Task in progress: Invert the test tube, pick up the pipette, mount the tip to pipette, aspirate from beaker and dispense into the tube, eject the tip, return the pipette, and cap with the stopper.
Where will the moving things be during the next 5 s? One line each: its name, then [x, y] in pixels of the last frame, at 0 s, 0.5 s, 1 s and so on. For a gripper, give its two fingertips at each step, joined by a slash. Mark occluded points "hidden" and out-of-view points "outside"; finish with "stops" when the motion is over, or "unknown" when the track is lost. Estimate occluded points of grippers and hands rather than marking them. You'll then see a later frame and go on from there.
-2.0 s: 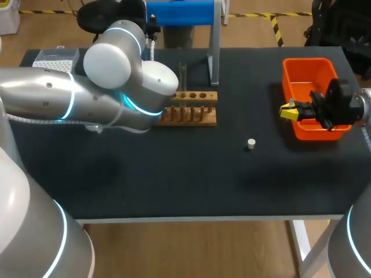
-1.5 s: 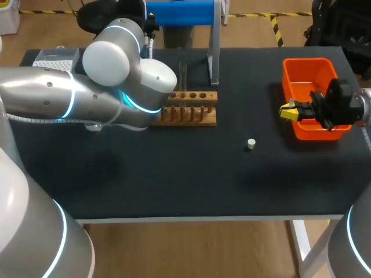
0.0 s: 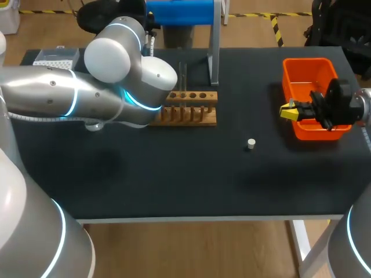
white and blue pipette: hidden hidden hidden hidden [137, 19] [137, 19] [137, 20] [152, 27] [175, 36] [187, 40] [190, 41]
robot's left gripper: [137, 13]/[149, 14] [138, 12]/[145, 12] [138, 3]/[145, 4] outside outside/[144, 1] outside outside/[142, 2] [155, 13]/[157, 19] [183, 19]/[185, 25] [197, 25]/[200, 31] [197, 23]/[199, 30]

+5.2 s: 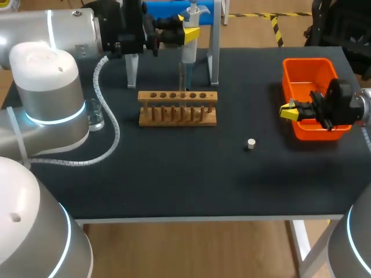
white and blue pipette: [190, 41] [190, 41] [190, 38] [190, 34] [189, 32] stops
translucent blue pipette tip: [288, 110] [288, 110] [288, 110] [288, 110] [288, 110] [288, 110] [288, 110] [283, 110] [264, 107] [242, 104] [224, 104]
robot's left gripper: [196, 23]/[199, 29] [196, 23]/[199, 29] [196, 19]/[199, 25] [197, 12]/[200, 18] [195, 8]/[198, 14] stops
robot's right gripper: [279, 113]/[279, 111] [279, 113]/[279, 111] [279, 113]/[279, 111] [279, 113]/[279, 111] [279, 113]/[279, 111] [279, 113]/[279, 111] [279, 113]/[279, 111] [276, 113]/[275, 112] [255, 110]/[255, 108] [233, 106]/[232, 104] [214, 107]/[213, 105]

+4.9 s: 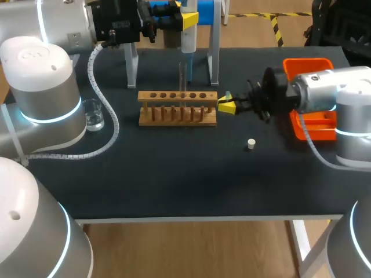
translucent blue pipette tip: [227, 104] [213, 104] [204, 107] [198, 108] [195, 107] [192, 105] [190, 101] [189, 98] [188, 97] stops
robot's right gripper: [217, 106]/[216, 105] [203, 106]/[202, 105] [195, 110]/[194, 109] [188, 111]/[187, 109] [184, 110]/[183, 109] [182, 109]/[182, 107] [180, 106]/[180, 104] [179, 101]/[179, 100] [178, 99]/[178, 98] [178, 98]/[178, 97] [178, 96]/[177, 95]

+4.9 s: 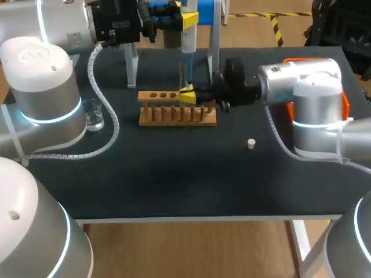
robot's right gripper: [178, 97]/[177, 95] [178, 96]/[177, 94] [179, 96]/[178, 95] [180, 97]/[180, 96] [178, 97]/[178, 96] [177, 96]/[177, 95] [176, 93]/[176, 91] [176, 90]/[175, 88] [177, 91]/[175, 84] [198, 116]/[192, 92] [218, 123]/[213, 99]

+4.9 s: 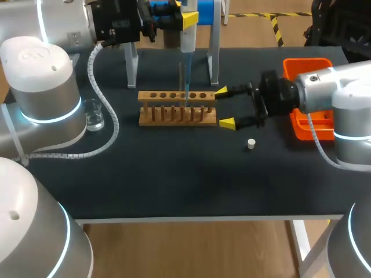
white and blue pipette: [188, 31] [186, 31] [183, 32] [153, 36] [111, 40] [85, 42] [79, 43] [77, 44] stops
translucent blue pipette tip: [187, 90] [185, 91] [183, 91] [155, 94] [118, 96] [96, 97] [92, 97] [90, 97] stops
robot's left gripper: [195, 8]/[198, 14] [195, 8]/[198, 14] [192, 8]/[195, 14] [156, 17]/[159, 23] [112, 23]/[115, 29] [84, 24]/[87, 30] [80, 30]/[82, 35] [79, 30]/[81, 35] stops

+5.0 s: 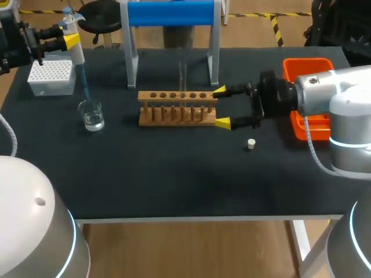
white and blue pipette: [75, 45] [75, 45] [75, 45] [75, 45] [75, 45] [75, 45] [75, 45] [75, 45] [76, 47] [76, 51] [78, 57]
robot's left gripper: [76, 29]/[79, 35] [76, 29]/[79, 35] [76, 29]/[79, 35] [76, 29]/[79, 35] [76, 29]/[79, 35] [76, 29]/[79, 35] [76, 29]/[79, 35] [76, 29]/[79, 35] [76, 30]/[79, 35] [77, 36]/[80, 42] [80, 42]/[83, 48]
robot's right gripper: [214, 121]/[211, 97] [177, 129]/[179, 106] [142, 133]/[149, 110] [120, 136]/[131, 114] [107, 136]/[120, 114] [105, 134]/[120, 113] stops

